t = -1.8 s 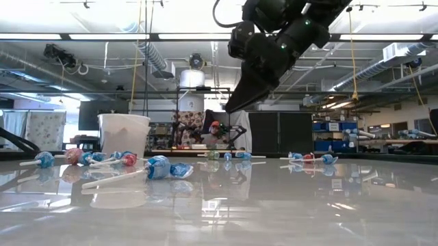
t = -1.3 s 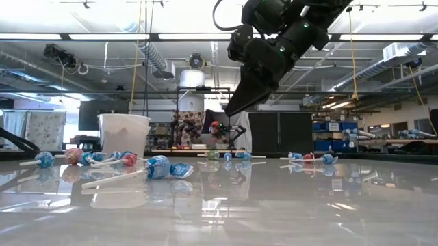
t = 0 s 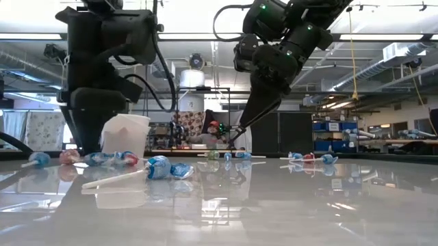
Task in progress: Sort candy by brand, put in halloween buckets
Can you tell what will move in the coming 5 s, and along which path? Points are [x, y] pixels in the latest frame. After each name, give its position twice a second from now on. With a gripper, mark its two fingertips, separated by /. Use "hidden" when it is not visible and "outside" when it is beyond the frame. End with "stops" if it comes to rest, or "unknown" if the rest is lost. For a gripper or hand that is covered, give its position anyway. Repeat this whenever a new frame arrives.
pink wrapped lollipop: [70, 157] [70, 157] [71, 156] [73, 155] [61, 100] hidden hidden hidden hidden hidden hidden
red wrapped lollipop: [128, 159] [129, 160] [129, 160] [151, 160] [194, 159] stops
blue wrapped lollipop: [127, 156] [127, 156] [127, 156] [134, 157] [150, 158] stops
blue wrapped lollipop: [104, 158] [102, 157] [103, 158] [107, 158] [115, 159] stops
blue wrapped lollipop: [117, 157] [117, 157] [117, 157] [123, 158] [132, 159] stops
robot's left gripper: [80, 146]/[89, 155] [74, 149]/[69, 154] [73, 159]/[56, 167] [70, 159]/[62, 162] [79, 121]/[73, 121] outside outside outside [88, 85]/[82, 82] [56, 140]/[69, 143] [41, 151]/[62, 151]

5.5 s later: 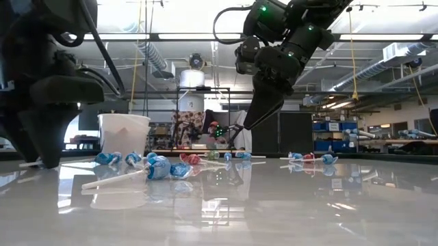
blue wrapped lollipop: [41, 161] [37, 123] [37, 44] hidden hidden hidden hidden hidden hidden hidden hidden
robot's left gripper: [39, 166]/[56, 166] [59, 150]/[65, 150] [15, 27]/[11, 18] outside outside [94, 84]/[88, 82] [109, 140]/[106, 146] [112, 157]/[107, 161] [109, 153]/[108, 154] [74, 56]/[70, 52] outside

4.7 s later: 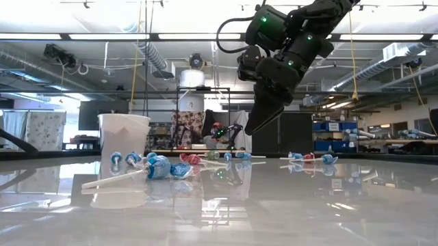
blue wrapped lollipop: [151, 158] [151, 158] [151, 158] [151, 158] [151, 158] [152, 158] [152, 151] [141, 111] hidden hidden hidden
robot's left gripper: outside outside [70, 33]/[56, 21] [151, 121]/[154, 121] [159, 145]/[155, 150] [154, 157]/[151, 163] [158, 153]/[157, 156] [142, 114]/[139, 113] [66, 24]/[55, 13] outside outside
robot's right gripper: [248, 131]/[248, 134] [248, 131]/[248, 134] [247, 131]/[247, 133] [250, 132]/[250, 135] [251, 133]/[251, 136] [250, 133]/[251, 135] [250, 133]/[251, 135] [248, 132]/[249, 134] [221, 117]/[223, 119] [202, 154]/[206, 154] [204, 157]/[207, 158]

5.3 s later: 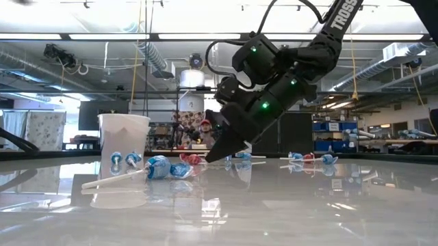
red wrapped lollipop: [194, 159] [192, 160] [190, 155] [180, 134] [175, 124] [172, 120] [166, 104] hidden hidden hidden hidden
robot's left gripper: [17, 3]/outside [146, 83]/[143, 80] [169, 116]/[169, 116] [165, 122]/[164, 123] [175, 123]/[174, 124] [175, 122]/[175, 122] [175, 118]/[175, 118] [129, 70]/[127, 64] outside outside outside
robot's right gripper: [207, 160]/[210, 160] [210, 164]/[211, 163] [206, 158]/[206, 158] [198, 139]/[198, 139] [189, 125]/[189, 125] [190, 126]/[190, 126] [191, 126]/[193, 126] [232, 128]/[237, 127] [257, 143]/[257, 140] [255, 161]/[254, 158] [253, 161]/[253, 161]

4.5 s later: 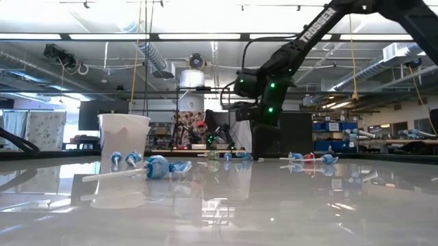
blue wrapped lollipop: [247, 156] [244, 156] [215, 153] [163, 115] [159, 159] [158, 159] [158, 159] [158, 156] [156, 138] [155, 119] [154, 109]
blue wrapped lollipop: [228, 156] [228, 156] [192, 158] [163, 158] [145, 159] [155, 162] [158, 163] [161, 164] stops
robot's left gripper: outside outside outside [109, 35]/[89, 18] [133, 92]/[124, 97] [128, 128]/[119, 134] [136, 127]/[137, 135] [140, 127]/[143, 134] [142, 127]/[146, 134] [147, 123]/[150, 131] [166, 112]/[162, 116]
robot's right gripper: [255, 161]/[254, 158] [253, 161]/[253, 161] [228, 155]/[228, 155] [181, 122]/[181, 122] [166, 92]/[166, 92] [160, 114]/[164, 116] [165, 153]/[174, 152] [173, 159]/[177, 159] [179, 161]/[180, 161] [178, 111]/[178, 111] [182, 113]/[182, 113]

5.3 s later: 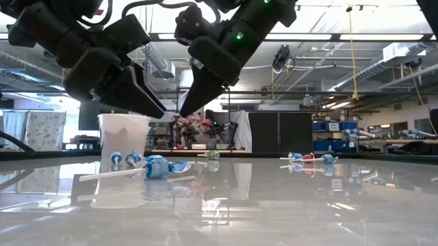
blue wrapped lollipop: [133, 159] [133, 159] [133, 159] [133, 159] [129, 159] [126, 159] [127, 159] [128, 159] [143, 155] [161, 142] [171, 124]
blue wrapped lollipop: [155, 109] [155, 109] [97, 70] [63, 46] hidden hidden hidden hidden hidden hidden hidden
robot's left gripper: [166, 112]/[163, 115] [165, 114]/[161, 117] [149, 101]/[147, 102] outside outside outside outside outside [47, 27]/[23, 16] [108, 81]/[97, 80] [147, 98]/[141, 94]
robot's right gripper: [184, 114]/[184, 114] [184, 113]/[184, 113] [166, 102]/[170, 104] [129, 136]/[144, 139] [116, 170]/[132, 171] [137, 162]/[137, 162] [122, 158]/[141, 161] [131, 172]/[145, 171] [144, 163]/[145, 163] [179, 131]/[179, 131] [177, 126]/[177, 126]

